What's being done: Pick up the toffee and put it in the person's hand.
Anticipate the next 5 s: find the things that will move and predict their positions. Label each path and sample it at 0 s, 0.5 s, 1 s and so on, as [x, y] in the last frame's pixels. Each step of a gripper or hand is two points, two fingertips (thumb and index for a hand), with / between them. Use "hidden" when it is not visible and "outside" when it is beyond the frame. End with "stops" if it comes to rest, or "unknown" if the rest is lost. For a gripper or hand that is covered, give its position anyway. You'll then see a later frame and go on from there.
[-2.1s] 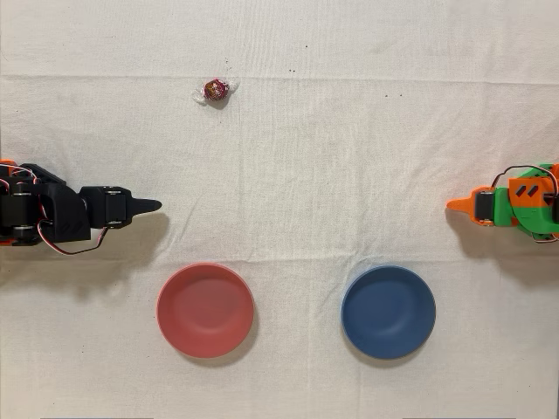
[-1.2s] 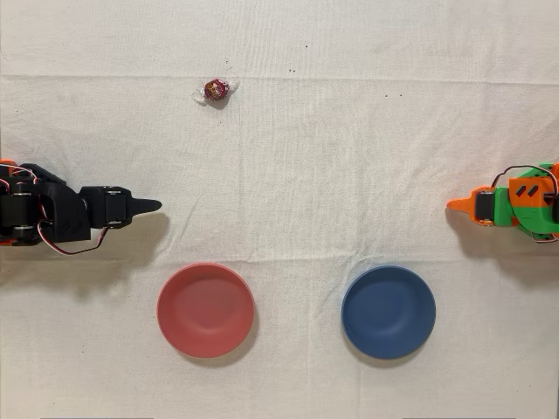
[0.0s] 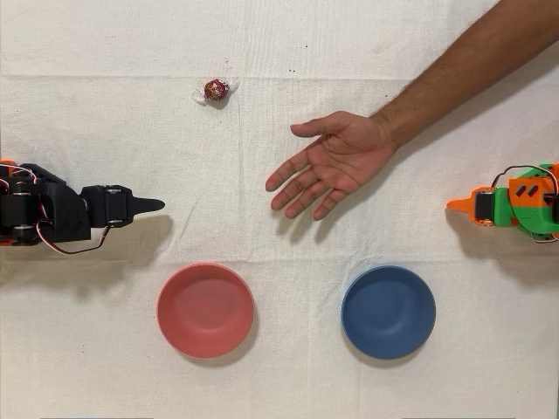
person's hand: [292, 129]/[267, 187] [293, 127]/[269, 188] [295, 127]/[270, 188] [294, 126]/[269, 187] [293, 124]/[268, 186] [293, 123]/[267, 186] [292, 123]/[267, 186] [291, 122]/[267, 186] [289, 120]/[263, 184] stops
gripper: [158, 203]/[158, 203] [161, 203]/[161, 203] [176, 189]/[176, 189] [186, 152]/[186, 152] [192, 121]/[195, 119] [208, 111]/[225, 99] [206, 93]/[227, 75] [214, 94]/[234, 76] [212, 102]/[231, 84] [211, 101]/[230, 83] [209, 95]/[226, 77]

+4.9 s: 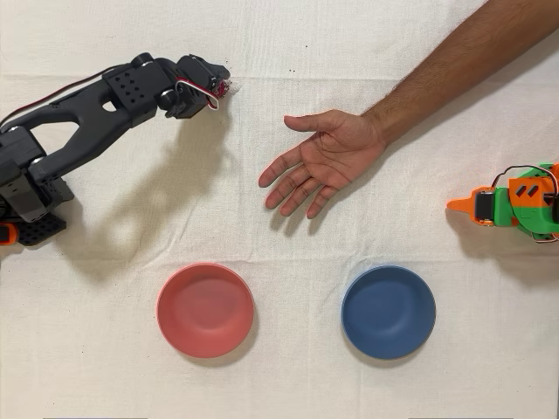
red wrapped toffee: [217, 89] [216, 89] [215, 89] [227, 93] [249, 118] [286, 130] [308, 139] [317, 148] [319, 153] [357, 131] [412, 92]
person's hand: [285, 120]/[260, 184] [285, 120]/[260, 184] [283, 119]/[259, 184] [281, 115]/[257, 181] [276, 104]/[251, 174] [277, 93]/[249, 173] [279, 91]/[250, 172] [280, 89]/[250, 170] [282, 91]/[253, 173] [323, 83]/[301, 144] [383, 70]/[369, 96]
gripper: [210, 96]/[227, 78] [210, 95]/[223, 81] [209, 96]/[220, 83] [225, 95]/[236, 82] [248, 118]/[261, 107] [287, 129]/[300, 118] [310, 135]/[321, 123] [320, 150]/[331, 139] [317, 155]/[331, 145] [305, 158]/[322, 146] [269, 196]/[270, 196]

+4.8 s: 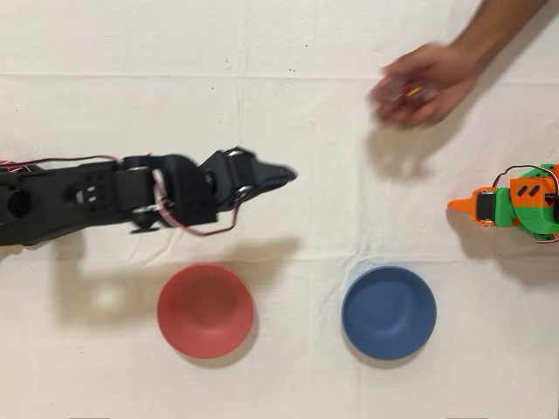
gripper: [292, 177]/[299, 173] [230, 214]/[230, 214] [189, 219]/[189, 219] [162, 214]/[162, 214] [159, 212]/[159, 212] [155, 208]/[155, 208] [153, 207]/[153, 207] [156, 206]/[156, 206] [156, 201]/[157, 201] stops

